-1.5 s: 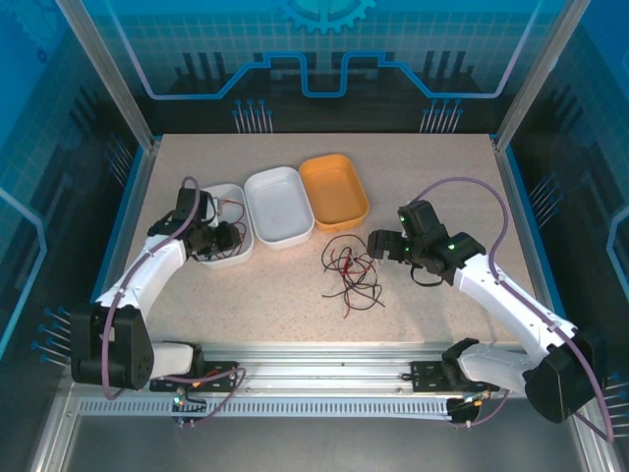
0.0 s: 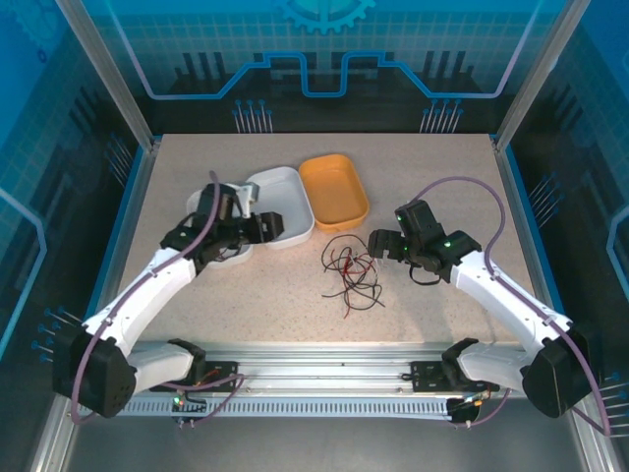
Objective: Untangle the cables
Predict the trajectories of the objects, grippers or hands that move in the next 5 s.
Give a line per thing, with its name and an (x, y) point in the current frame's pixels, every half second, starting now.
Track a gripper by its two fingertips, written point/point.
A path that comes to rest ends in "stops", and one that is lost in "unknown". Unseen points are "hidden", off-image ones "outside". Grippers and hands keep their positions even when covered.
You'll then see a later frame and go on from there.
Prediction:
robot's left gripper: (265, 225)/(282, 224) (336, 251)/(348, 253) (348, 257)/(357, 259) (345, 256)/(355, 259) (339, 258)/(348, 261) (335, 259)/(343, 262) (347, 256)/(360, 262) (363, 262)/(373, 271) (362, 259)/(369, 264) (365, 255)/(365, 255) (360, 252)/(360, 252)
robot's right gripper: (377, 244)/(412, 249) (395, 250)/(431, 259) (408, 258)/(443, 270) (407, 258)/(442, 270) (405, 257)/(439, 269) (401, 257)/(435, 269) (399, 257)/(432, 269) (425, 258)/(459, 274) (427, 259)/(460, 276) (399, 261)/(431, 271) (375, 266)/(399, 270)

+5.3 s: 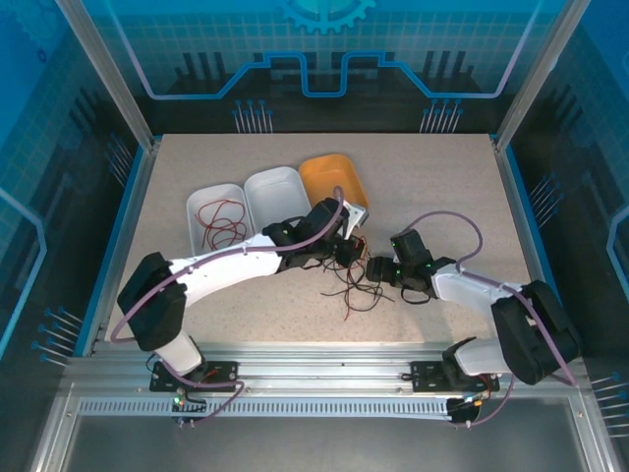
red cable: (353, 267) (359, 259) (337, 223) (296, 191) (249, 199) (214, 204) (221, 216) (227, 227) (226, 229) (224, 228) (221, 228)
robot's left gripper: (361, 248)/(361, 248) (358, 231)/(358, 231) (331, 205)/(331, 205) (295, 185)/(295, 185) (227, 159)/(227, 159) (206, 163)/(206, 163) (223, 196)/(223, 196) (241, 208)/(241, 208) (227, 212)/(232, 210) (219, 210)/(235, 199) (216, 209)/(233, 197)
robot's right gripper: (372, 271)/(395, 276) (385, 272)/(390, 273) (381, 268)/(381, 268) (381, 268)/(381, 268) (382, 269)/(382, 269) (384, 271)/(384, 271) (382, 272)/(382, 272) (382, 273)/(382, 273) (379, 273)/(379, 273) (382, 271)/(382, 271) (389, 264)/(390, 264)

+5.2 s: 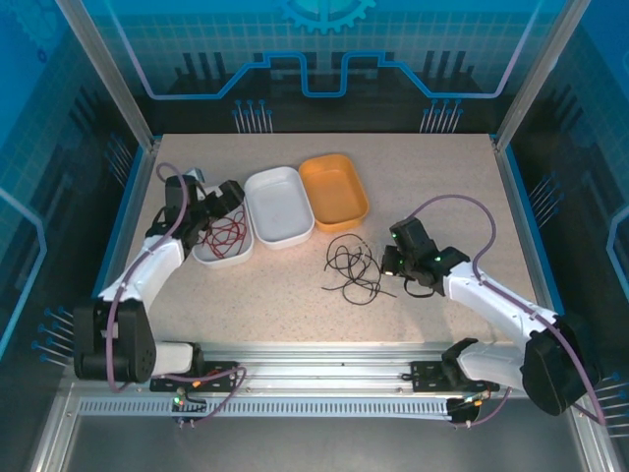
black cable: (352, 267) (352, 267) (352, 267) (352, 267) (352, 267) (352, 267) (351, 266) (346, 262) (327, 251) (304, 236) (285, 217)
thin white cable: (371, 256) (374, 253) (374, 256) (375, 267) (375, 275) (374, 278) (375, 280) stops
robot's left gripper: (212, 208)/(237, 191) (244, 209)/(269, 201) (313, 251)/(330, 252) (331, 262)/(341, 263) (337, 261)/(339, 261) (339, 261)/(339, 261) (343, 264)/(343, 264) (335, 252)/(335, 252) (312, 241)/(312, 241) (287, 227)/(287, 227) (259, 215)/(259, 215)
robot's right gripper: (390, 260)/(391, 260) (394, 254)/(394, 254) (395, 258)/(396, 258) (392, 269)/(393, 269) (385, 270)/(394, 271) (362, 271)/(369, 272) (357, 261)/(367, 264) (360, 263)/(363, 264) (365, 267)/(365, 267) stops

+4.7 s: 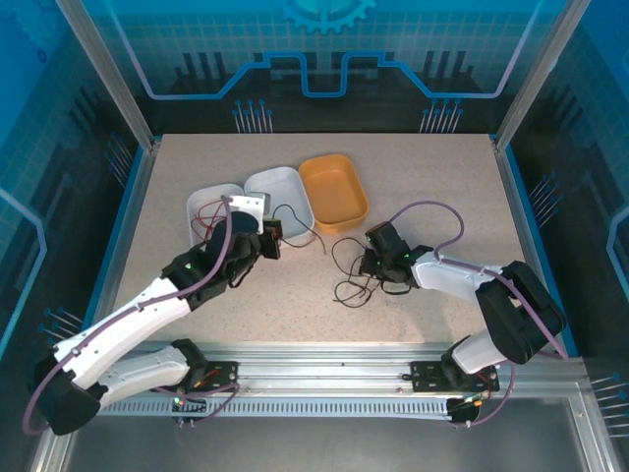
black cable: (294, 229) (278, 209) (271, 198) (274, 201) stops
robot's left gripper: (277, 223)/(277, 223) (254, 206)/(254, 206) (256, 179)/(256, 179) (260, 176)/(260, 176) (274, 185)/(274, 185) (275, 188)/(277, 188) (260, 185)/(274, 187) (254, 189)/(275, 190) (241, 187)/(273, 182) (266, 223)/(297, 221) (274, 252)/(305, 250)

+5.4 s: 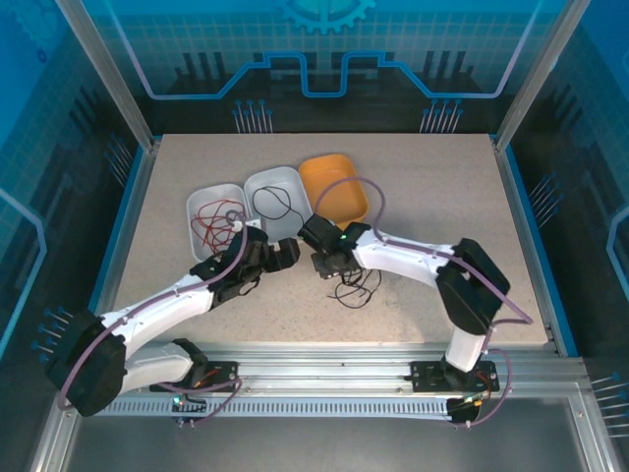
black cable: (351, 268) (351, 268) (351, 268) (352, 268) (351, 267) (349, 265) (347, 261) (345, 256) (348, 249) (357, 235) (368, 217)
thin white cable: (376, 280) (376, 280) (376, 280) (376, 280) (376, 280) (376, 279) (375, 278) (373, 276) (372, 274) (371, 271) (370, 267)
robot's left gripper: (262, 254)/(293, 247) (248, 256)/(278, 246) (247, 256)/(277, 245) (248, 256)/(277, 245) (259, 251)/(287, 242) (299, 244)/(320, 245) (320, 254)/(334, 257) (332, 258)/(344, 258) (344, 261)/(350, 261) stops
robot's right gripper: (328, 267)/(336, 264) (331, 276)/(338, 272) (331, 276)/(338, 272) (333, 275)/(333, 275) (328, 264)/(328, 264) (342, 263)/(342, 263) (345, 247)/(345, 247) (349, 241)/(349, 241) (347, 236)/(347, 236) (353, 223)/(353, 223) (365, 202)/(365, 202)

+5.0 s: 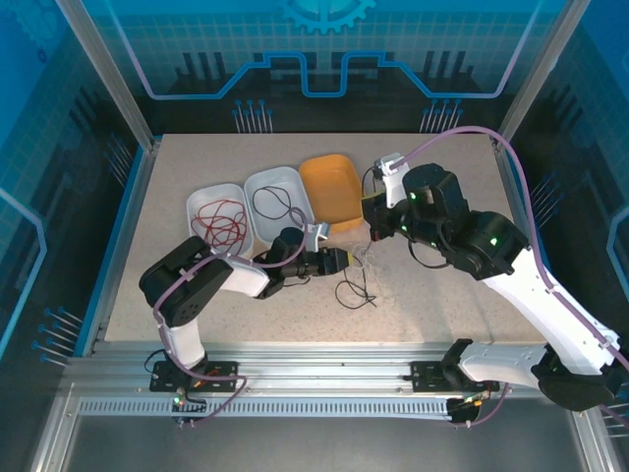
black cable: (368, 217) (361, 194) (318, 199) (278, 198) (282, 201) (280, 206) (278, 210) stops
robot's left gripper: (346, 260)/(352, 259) (326, 252)/(344, 252) (268, 246)/(295, 241) (242, 253)/(272, 246) (238, 255)/(268, 248) (236, 255)/(266, 247) (235, 258)/(265, 251) (235, 259)/(264, 250) (234, 259)/(264, 250) (237, 257)/(268, 251) (289, 251)/(315, 264)
robot's right gripper: (365, 201)/(365, 201) (357, 186)/(357, 186) (313, 182)/(313, 182) (270, 180)/(270, 180) (268, 175)/(268, 175) (269, 198)/(269, 198) (266, 213)/(266, 213) (265, 222)/(270, 217) (268, 222)/(276, 217) (298, 216)/(312, 210) (342, 237)/(377, 235)

